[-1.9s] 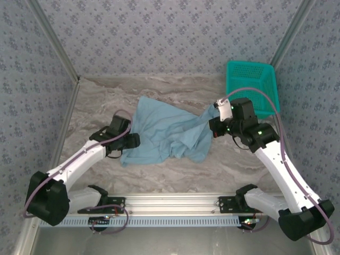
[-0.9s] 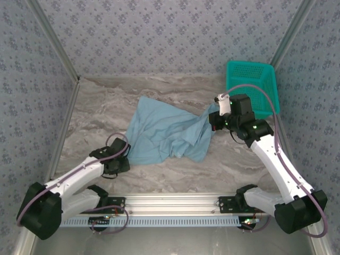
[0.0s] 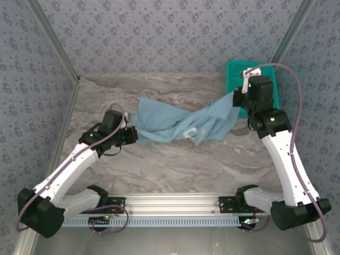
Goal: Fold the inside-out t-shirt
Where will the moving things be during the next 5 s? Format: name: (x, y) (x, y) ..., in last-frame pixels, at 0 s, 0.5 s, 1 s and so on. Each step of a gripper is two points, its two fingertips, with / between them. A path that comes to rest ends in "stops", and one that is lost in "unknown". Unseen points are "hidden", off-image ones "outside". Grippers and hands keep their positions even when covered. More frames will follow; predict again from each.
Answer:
light blue t-shirt: (185, 121) (190, 124) (191, 125) (191, 125) (191, 125) (191, 125) (191, 125) (194, 114) (188, 105) (174, 100) (178, 98)
robot's left gripper: (136, 135)/(136, 135) (137, 136)/(137, 136) (144, 136)/(144, 136) (140, 140)/(145, 138) (140, 138)/(147, 138) (141, 137)/(144, 137) (143, 135)/(143, 135) (99, 89)/(99, 89) (78, 74)/(78, 74) (87, 36)/(87, 36) (66, 19)/(66, 19)
robot's right gripper: (243, 88)/(243, 88) (255, 85)/(255, 85) (245, 90)/(245, 90) (244, 90)/(244, 90) (242, 90)/(242, 89) (241, 89)/(242, 89) (241, 89)/(242, 89) (290, 69)/(291, 69) (319, 56)/(320, 56) (273, 8)/(273, 8) outside

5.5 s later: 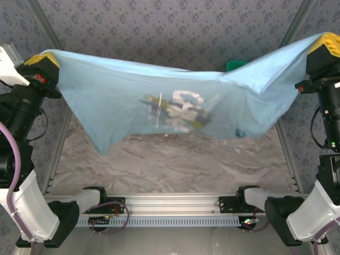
light blue t-shirt: (183, 96) (182, 89) (180, 83) (178, 77) (178, 101) (179, 124) (179, 138) (177, 137) (176, 135) (162, 131) (159, 130)
robot's left gripper: (51, 52)/(51, 52) (78, 43)/(78, 43) (76, 11)/(76, 11) (103, 85)/(103, 85) (131, 161)/(131, 161) (127, 168)/(130, 166) (112, 153)/(123, 147) (130, 120)/(139, 116) (122, 113)/(131, 108) (107, 108)/(114, 101) (111, 106)/(119, 99)
robot's right gripper: (322, 34)/(323, 34) (283, 6)/(284, 6) outside (250, 63)/(251, 63) (234, 145)/(235, 145) (241, 153)/(244, 154) (231, 139)/(246, 142) (193, 125)/(203, 126) (186, 121)/(195, 122) (171, 118)/(181, 120) (201, 126)/(213, 127)

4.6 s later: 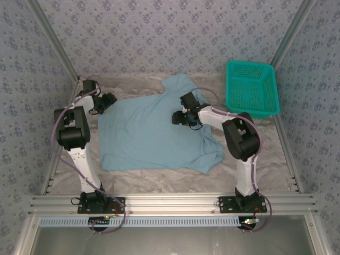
robot's left gripper: (108, 108)/(115, 101) (115, 108)/(123, 100) (123, 118)/(131, 111) (123, 119)/(130, 113) (122, 118)/(130, 112) (122, 118)/(130, 112) (122, 118)/(130, 112) (122, 118)/(130, 112) (122, 118)/(130, 112) (122, 116)/(130, 109) (125, 110)/(135, 103)
robot's right gripper: (175, 120)/(185, 121) (209, 133)/(222, 135) (217, 148)/(226, 151) (228, 158)/(230, 159) (210, 128)/(221, 131) (214, 126)/(215, 126) (227, 121)/(234, 122) (204, 106)/(210, 107) (204, 102)/(210, 103) (205, 100)/(213, 101) (215, 137)/(224, 138)

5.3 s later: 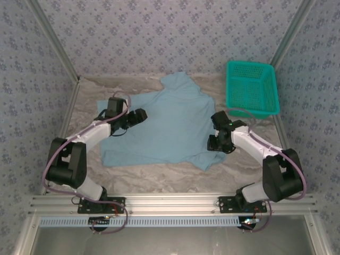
robot's left gripper: (134, 121)/(145, 116) (134, 124)/(145, 119) (134, 125)/(145, 120) (126, 129)/(138, 124) (105, 154)/(117, 146) (103, 159)/(111, 153) (104, 154)/(110, 151) (105, 154)/(109, 151) (105, 154)/(107, 154) (101, 153)/(101, 153) (100, 156)/(100, 156)
robot's right gripper: (211, 148)/(219, 149) (211, 154)/(216, 155) (211, 151)/(212, 151) (210, 149)/(211, 149) (207, 149)/(207, 149) (207, 145)/(207, 145) (206, 144)/(206, 144) (206, 144)/(206, 145) (207, 146)/(207, 146) (213, 147)/(213, 147) (216, 143)/(216, 143)

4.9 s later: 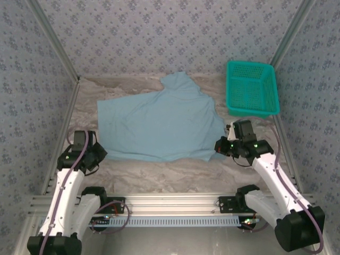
light blue t-shirt: (163, 123) (162, 120) (162, 117) stops
robot's left gripper: (100, 155)/(100, 155) (100, 148)/(100, 148) (100, 133)/(100, 133) (101, 127)/(101, 127) (100, 128)/(100, 128) (101, 130)/(101, 130) (95, 130)/(102, 125) (102, 122)/(112, 115) (103, 122)/(113, 115) (103, 123)/(113, 116) (107, 126)/(117, 120)
robot's right gripper: (216, 147)/(216, 147) (213, 126)/(213, 126) (206, 111)/(206, 111) (203, 108)/(204, 108) (203, 105)/(203, 105) (201, 104)/(202, 104) (202, 104)/(208, 106) (194, 118)/(200, 119) (194, 119)/(195, 119) (185, 105)/(185, 105) (187, 105)/(191, 106)

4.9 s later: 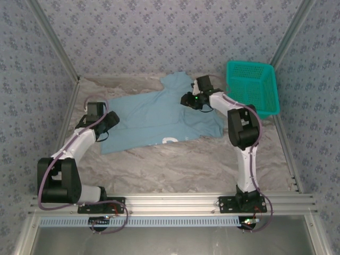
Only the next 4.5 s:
light blue t-shirt: (162, 114) (162, 114) (162, 115) (164, 116) (166, 119) (168, 123) (171, 127) (177, 135) (180, 138) (180, 138)
robot's left gripper: (105, 125)/(114, 118) (117, 135)/(127, 128) (114, 137)/(124, 130) (110, 142)/(120, 135) (112, 149)/(122, 142) (106, 140)/(117, 131) (117, 135)/(128, 128) (117, 136)/(128, 129) (117, 114)/(128, 108) (117, 109)/(127, 104)
robot's right gripper: (182, 103)/(186, 104) (214, 128)/(222, 130) (218, 137)/(224, 138) (223, 136)/(225, 137) (228, 148)/(229, 148) (213, 128)/(221, 129) (206, 130)/(211, 130) (214, 148)/(221, 149) (202, 99)/(212, 100) (205, 91)/(216, 93)

